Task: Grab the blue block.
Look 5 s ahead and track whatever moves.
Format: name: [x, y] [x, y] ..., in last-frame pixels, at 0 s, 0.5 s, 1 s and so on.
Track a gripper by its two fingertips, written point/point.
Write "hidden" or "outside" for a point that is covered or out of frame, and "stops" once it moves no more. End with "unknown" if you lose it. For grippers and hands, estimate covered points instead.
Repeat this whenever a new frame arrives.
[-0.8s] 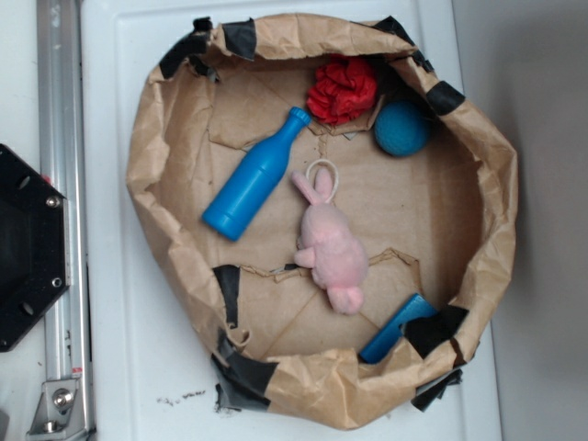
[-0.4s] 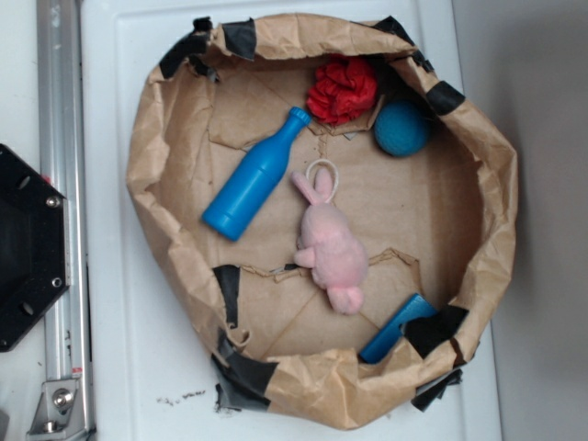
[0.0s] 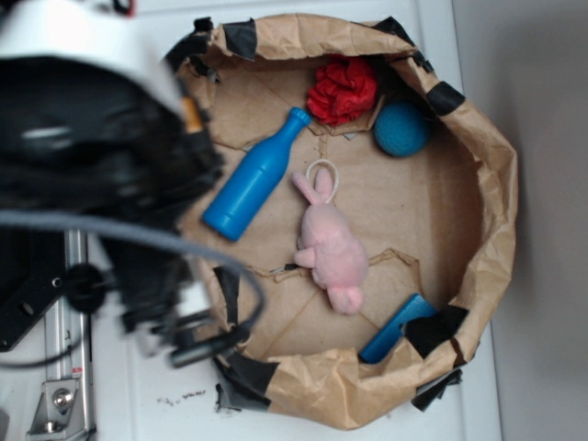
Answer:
blue ball: [401, 128] hidden hidden hidden [390, 145] stops
robot's right gripper: [152, 179]/[184, 295] [281, 183]/[327, 266] [348, 250]/[388, 334] [358, 292]/[395, 380] [360, 297]/[395, 385] [352, 299]/[384, 387] [353, 296]/[384, 385] [353, 297]/[384, 385] [363, 239]/[388, 324] [403, 267]/[435, 353] [401, 311]/[430, 395]

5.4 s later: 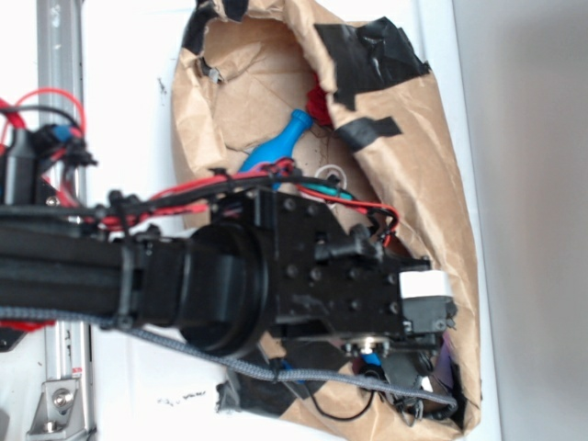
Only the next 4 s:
blue block: [397, 334] hidden [391, 324] [391, 324] [391, 324] [378, 315] [345, 320] [343, 242] [341, 187]
pink plush bunny: [331, 244] [331, 248] hidden hidden hidden hidden hidden hidden [266, 230]
blue ball: hidden hidden [388, 147] [388, 147] [388, 147] [383, 150] [375, 153] hidden hidden
robot's right gripper: [374, 344]/[396, 431] [356, 334]/[382, 415] [323, 292]/[358, 371] [329, 292]/[367, 370] [358, 318]/[397, 398] [403, 310]/[441, 383] [369, 310]/[396, 365] [352, 212]/[393, 261] [379, 172]/[419, 233]

